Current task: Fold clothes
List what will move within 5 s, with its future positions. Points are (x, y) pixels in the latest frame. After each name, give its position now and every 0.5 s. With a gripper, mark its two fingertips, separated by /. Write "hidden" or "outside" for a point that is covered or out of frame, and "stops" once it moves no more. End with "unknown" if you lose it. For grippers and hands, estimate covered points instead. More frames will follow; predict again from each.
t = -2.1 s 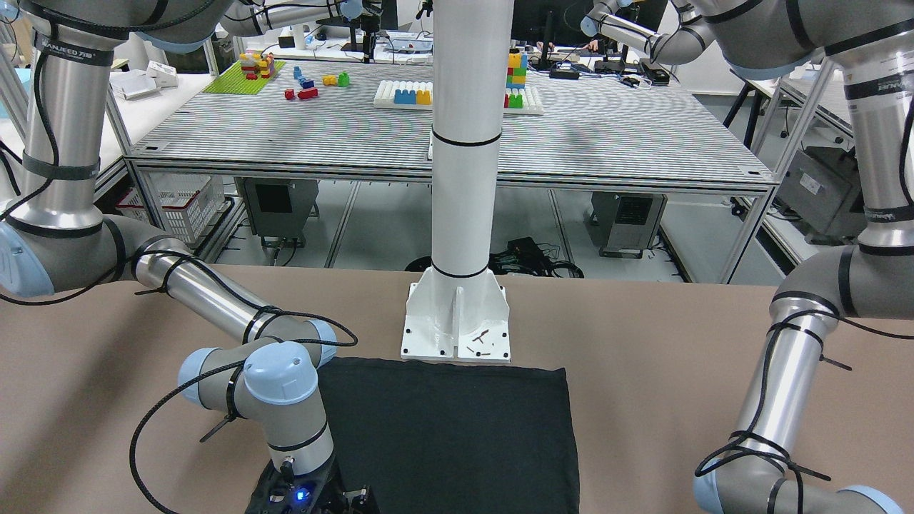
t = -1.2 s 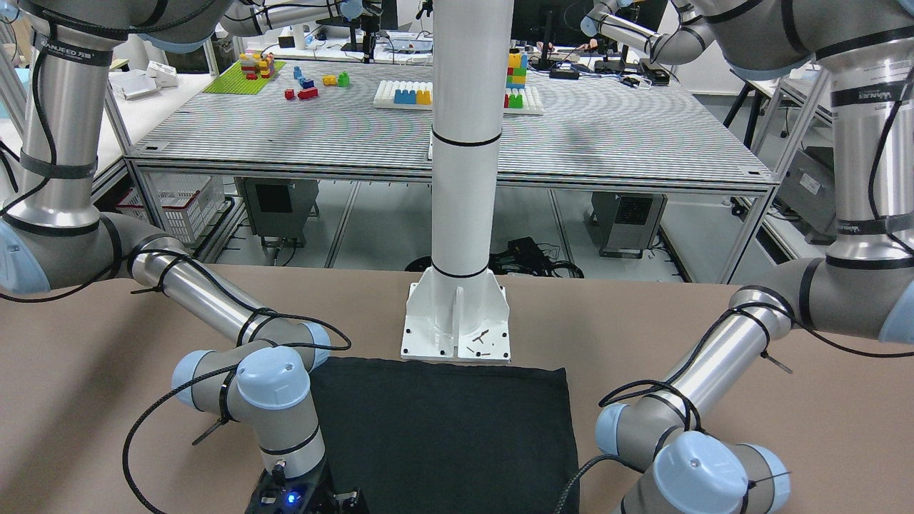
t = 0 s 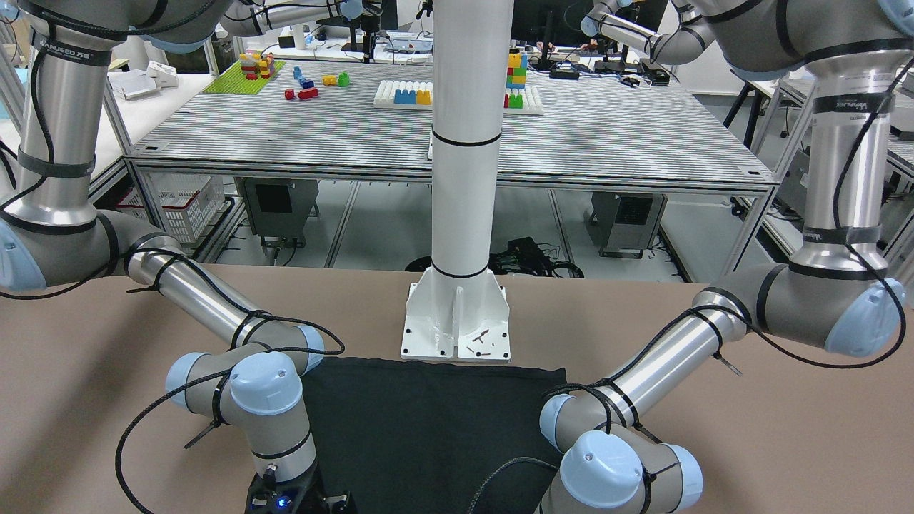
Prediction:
left gripper: outside outside outside (270, 404)/(304, 415) (286, 363)/(314, 370) (292, 356)/(313, 360) (299, 348)/(311, 350) (303, 344)/(310, 344) (297, 349)/(310, 352) stops
right gripper: outside outside outside (530, 468)/(576, 477) (533, 471)/(578, 478) (531, 471)/(576, 477) (529, 470)/(574, 476) (527, 469)/(572, 475) (525, 468)/(570, 472) (523, 466)/(568, 469) (525, 458)/(568, 459)

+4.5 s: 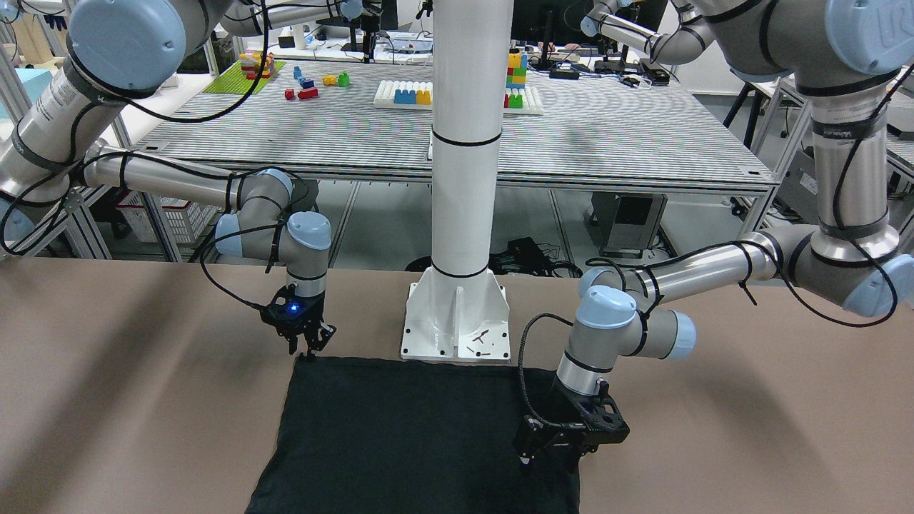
left gripper: (291, 354)/(310, 358) (295, 352)/(307, 355) (298, 350)/(303, 352) (300, 348)/(304, 349) (301, 346)/(306, 347) (303, 344)/(307, 345) (301, 341)/(306, 343) (300, 339)/(305, 340) (290, 355)/(295, 356) (277, 378)/(282, 379) (264, 400)/(270, 402)
right gripper: (523, 467)/(568, 470) (525, 459)/(568, 460) (527, 451)/(568, 449) (535, 425)/(569, 424) (544, 396)/(570, 397) (553, 369)/(571, 371) (554, 363)/(566, 363) (555, 356)/(561, 356) (558, 370)/(563, 370) (563, 392)/(568, 392) (567, 413)/(572, 415)

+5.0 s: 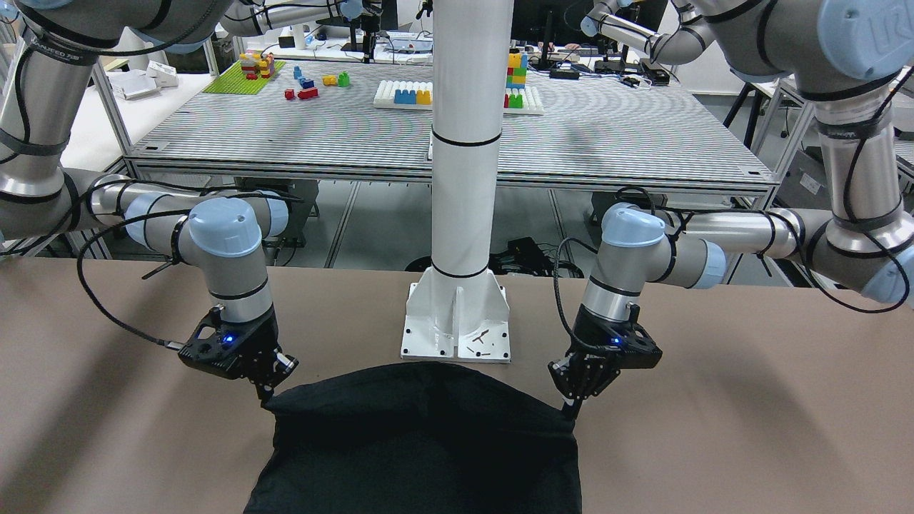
black garment: (420, 451) (412, 472) (404, 493) (400, 505) hidden hidden hidden hidden hidden hidden hidden
right gripper: (567, 415)/(573, 417) (586, 453)/(593, 454) (605, 490)/(612, 491) (615, 511)/(624, 513) outside outside outside outside outside outside outside

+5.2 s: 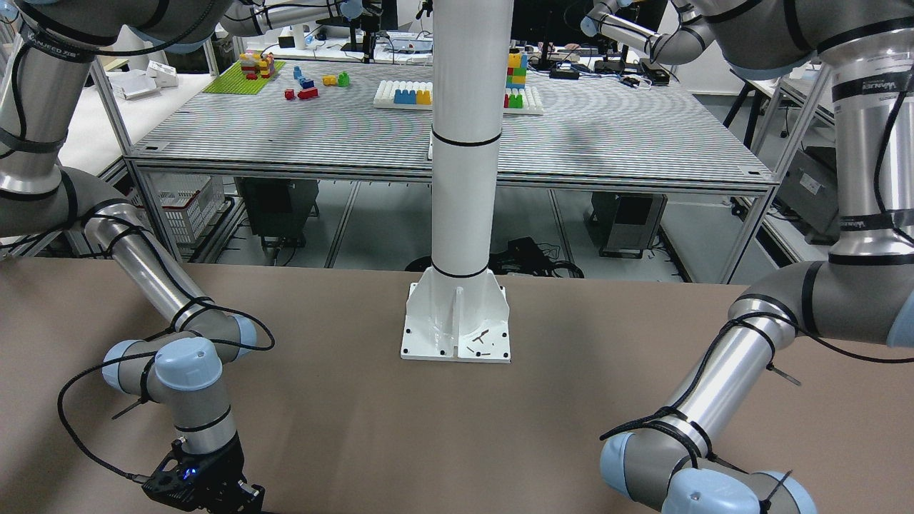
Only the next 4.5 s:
black garment: hidden (314, 503) (327, 491) (348, 472) (369, 453) stops
left gripper: outside (258, 481)/(264, 478) (286, 449)/(291, 445) (333, 394)/(337, 390) (379, 339)/(382, 334) (390, 346)/(395, 338) (390, 358)/(398, 348) (390, 367)/(401, 356) (389, 373)/(400, 361) (389, 376)/(399, 365)

